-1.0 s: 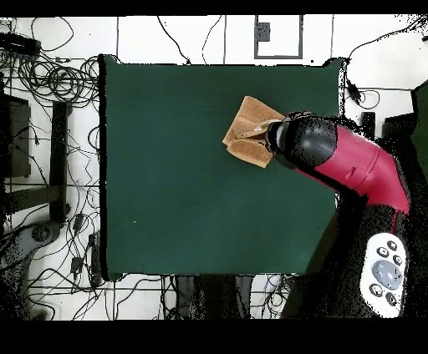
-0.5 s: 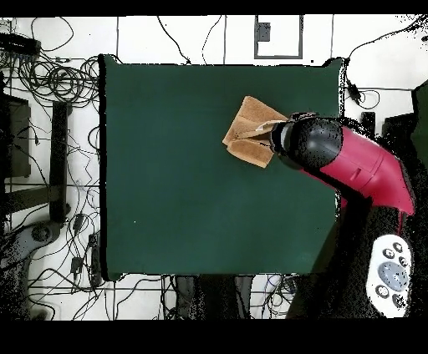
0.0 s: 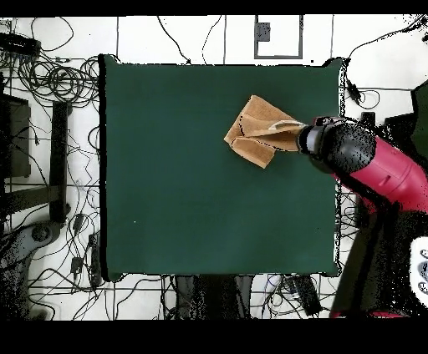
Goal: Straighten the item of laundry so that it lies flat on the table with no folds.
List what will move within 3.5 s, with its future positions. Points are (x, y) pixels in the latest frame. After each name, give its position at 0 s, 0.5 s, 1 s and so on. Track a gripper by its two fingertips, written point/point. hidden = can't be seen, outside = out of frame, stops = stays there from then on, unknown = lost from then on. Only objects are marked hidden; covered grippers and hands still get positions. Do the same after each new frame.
tan towel: (262, 132) (269, 132) stops
gripper: (323, 137)/(323, 137) (337, 139)/(337, 139) (315, 155)/(315, 155) (316, 154)/(318, 161) (320, 154)/(324, 166) (322, 143)/(324, 156) (320, 128)/(322, 142) (313, 113)/(313, 127)

